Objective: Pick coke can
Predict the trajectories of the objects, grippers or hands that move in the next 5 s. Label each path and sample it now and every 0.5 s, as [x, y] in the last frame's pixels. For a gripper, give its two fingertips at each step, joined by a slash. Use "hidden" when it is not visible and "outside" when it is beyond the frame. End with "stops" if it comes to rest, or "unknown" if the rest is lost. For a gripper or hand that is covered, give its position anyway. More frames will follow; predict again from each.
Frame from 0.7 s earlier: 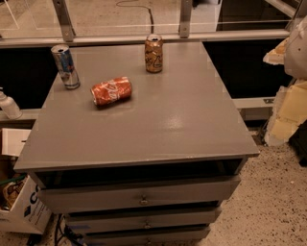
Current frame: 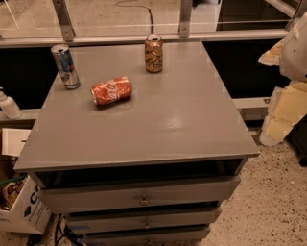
robot gripper: [265, 143]/[259, 61] [245, 144]/[240, 64] [225, 139]/[220, 63] [206, 132]/[201, 60] [187, 124]/[181, 58] [168, 124]/[160, 61] [159, 124]/[150, 61] [150, 124]/[140, 61] [135, 122]/[126, 60] [123, 119]/[116, 61] [116, 115]/[113, 62]

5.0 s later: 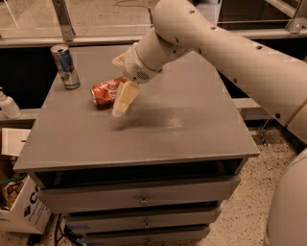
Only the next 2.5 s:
red coke can: [111, 91] [109, 92] [108, 93] [107, 92] [110, 87] [114, 73]
robot gripper: [116, 115]/[113, 62] [113, 112]/[111, 69] [110, 109]/[109, 76] [109, 106]/[109, 80] [112, 101]/[113, 76] [118, 89]/[119, 61]

